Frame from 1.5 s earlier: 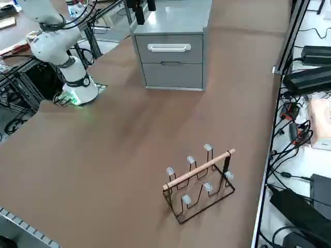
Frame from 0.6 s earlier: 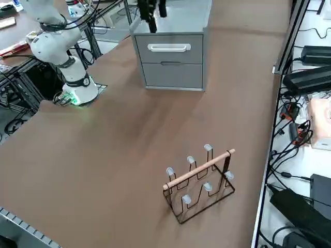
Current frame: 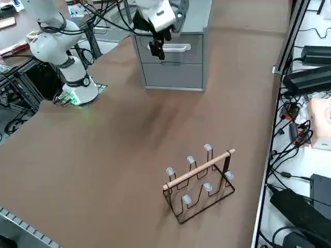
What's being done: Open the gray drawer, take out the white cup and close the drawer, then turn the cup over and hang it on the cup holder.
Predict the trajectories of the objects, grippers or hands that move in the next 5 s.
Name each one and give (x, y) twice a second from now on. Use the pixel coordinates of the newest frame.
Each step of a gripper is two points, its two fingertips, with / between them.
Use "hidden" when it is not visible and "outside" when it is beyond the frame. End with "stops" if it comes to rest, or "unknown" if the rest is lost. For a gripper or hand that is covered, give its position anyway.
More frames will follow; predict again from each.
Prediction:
gray drawer with white handle: (170, 49) (170, 49) (170, 49) (169, 49) (169, 50) (167, 54) (163, 60) (162, 63) (161, 65) stops
gripper: (162, 58)/(169, 39) (171, 62)/(177, 44) (174, 60)/(179, 43) (172, 64)/(177, 47) (170, 66)/(175, 50) (167, 74)/(171, 57) (159, 88)/(162, 70) (153, 97)/(157, 79) (148, 91)/(151, 72) (156, 68)/(165, 52) (171, 44)/(181, 32)

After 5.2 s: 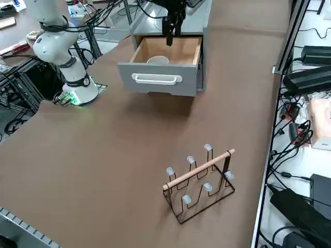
white cup with black handle: (158, 68) (158, 68) (158, 68) (158, 68) (158, 66) (158, 64) (156, 44) (146, 33) (138, 46) (140, 76) (142, 105)
gripper: (169, 45)/(178, 35) (162, 53)/(171, 45) (161, 60)/(170, 52) (159, 65)/(167, 57) (160, 65)/(165, 61) (163, 60)/(164, 59) (163, 39)/(164, 39) (154, 18)/(155, 18) (133, 41)/(134, 41) (133, 85)/(134, 85) (145, 96)/(145, 95)

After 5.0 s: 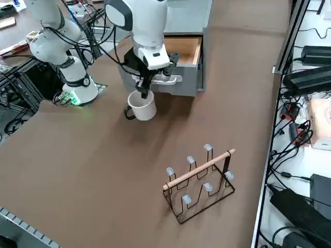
gray drawer with white handle: (160, 67) (162, 63) (164, 59) (167, 55) (168, 53) (169, 51) stops
white cup with black handle: (142, 105) (151, 97) (160, 88) (170, 79) (171, 74) (173, 70) (172, 71) (172, 72) (171, 74) (160, 83) (153, 93)
gripper: (145, 96)/(145, 95) (155, 87)/(156, 86) (166, 78)/(167, 78) (172, 70)/(172, 69) (175, 64)/(175, 63) (175, 61)/(175, 60) (175, 59)/(176, 58) (178, 58)/(178, 57) (174, 65)/(175, 64) (163, 73)/(163, 73) (158, 88)/(159, 87)

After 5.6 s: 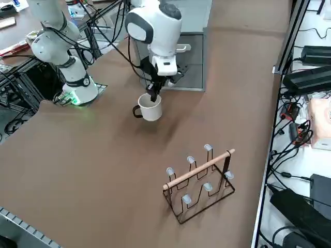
white cup with black handle: (149, 107) (149, 115) (148, 122) (152, 122) (158, 121) (161, 120) stops
gripper: (154, 100)/(155, 99) (149, 109)/(150, 109) (148, 115)/(148, 114) (150, 115)/(150, 115) (158, 113)/(157, 112) (160, 114)/(159, 106) (161, 102)/(161, 88) (152, 116)/(147, 98) (140, 126)/(129, 109) (134, 129)/(120, 114) (138, 125)/(124, 115)

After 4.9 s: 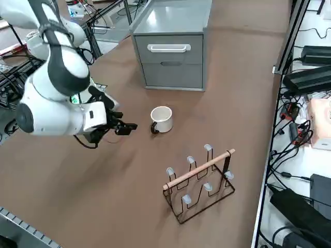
white cup with black handle: (161, 119) (161, 119) (161, 119) (161, 119) (161, 119) (161, 119) (161, 119) (162, 119) (162, 119) (148, 129) (134, 139)
gripper: (136, 127)/(122, 115) (144, 127)/(131, 118) (152, 135)/(140, 126) (156, 132)/(143, 123) (158, 131)/(145, 123) (160, 131)/(147, 123) (161, 131)/(149, 124) (161, 130)/(151, 123) (159, 128)/(156, 126) (155, 131)/(152, 129) (131, 144)/(128, 140)

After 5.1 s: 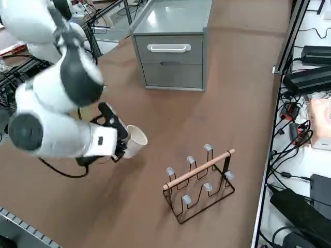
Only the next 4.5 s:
white cup with black handle: (131, 142) (142, 142) (154, 142) (165, 142) (176, 142) (187, 142) (190, 144) (190, 146) (189, 150) (188, 154)
gripper: (124, 146)/(121, 142) (119, 149)/(116, 144) (142, 133)/(138, 130) (171, 129)/(166, 126) (188, 120)/(182, 118) (195, 127)/(189, 126) (198, 131)/(193, 130) (198, 135)/(192, 134) (196, 138)/(191, 137) (194, 143)/(189, 141)

